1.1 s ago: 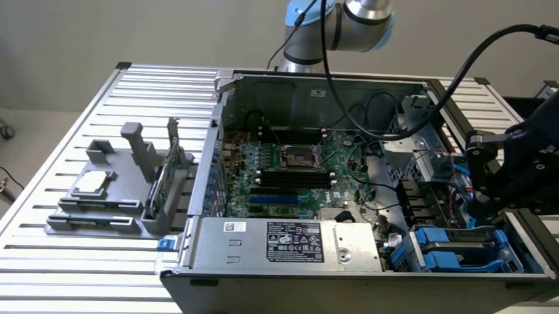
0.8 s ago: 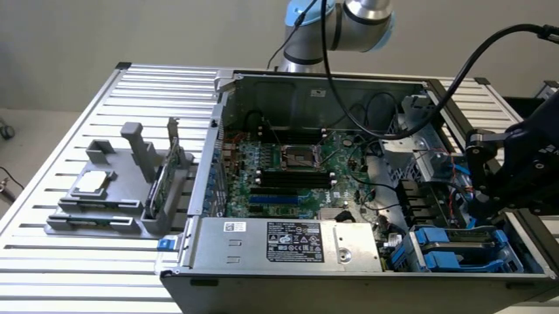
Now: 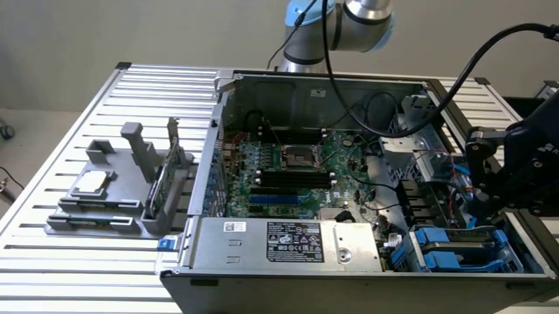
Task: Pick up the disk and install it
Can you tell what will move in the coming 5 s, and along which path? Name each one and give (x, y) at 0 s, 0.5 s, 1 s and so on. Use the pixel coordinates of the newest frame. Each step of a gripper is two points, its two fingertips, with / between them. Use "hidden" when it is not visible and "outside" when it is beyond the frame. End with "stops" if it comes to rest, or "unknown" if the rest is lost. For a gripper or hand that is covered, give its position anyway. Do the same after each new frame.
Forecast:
gripper: (475, 216)/(474, 215) (476, 216)/(476, 215) (482, 215)/(481, 215) (490, 214)/(490, 214) (495, 213)/(495, 213) (494, 213)/(494, 213) (492, 215)/(492, 214) (491, 216)/(491, 216) (490, 218)/(490, 218) (495, 223)/(484, 215) (495, 225)/(484, 217)

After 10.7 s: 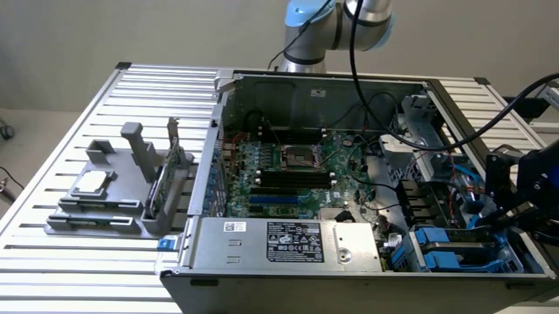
gripper: (492, 229)/(487, 224) (492, 228)/(487, 223) (487, 228)/(482, 223) (476, 228)/(472, 223) (472, 228)/(468, 222) (472, 227)/(468, 222) (474, 227)/(469, 222) (474, 227)/(471, 221) (474, 227)/(470, 222) (475, 229)/(471, 223) (476, 231)/(472, 226)

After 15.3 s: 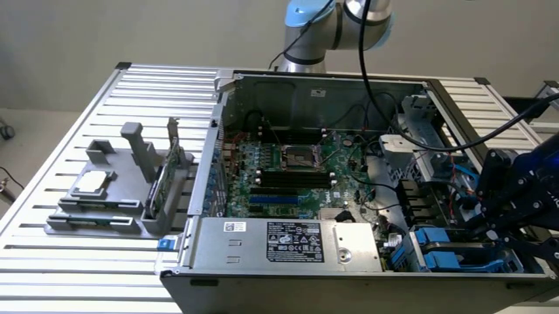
gripper: (473, 239)/(470, 232) (478, 239)/(471, 227) (483, 235)/(477, 222) (486, 231)/(479, 218) (473, 231)/(467, 218) (458, 230)/(452, 218) (453, 230)/(447, 218) (453, 230)/(447, 218) (453, 230)/(447, 218) (453, 230)/(447, 217) (450, 225)/(445, 212)

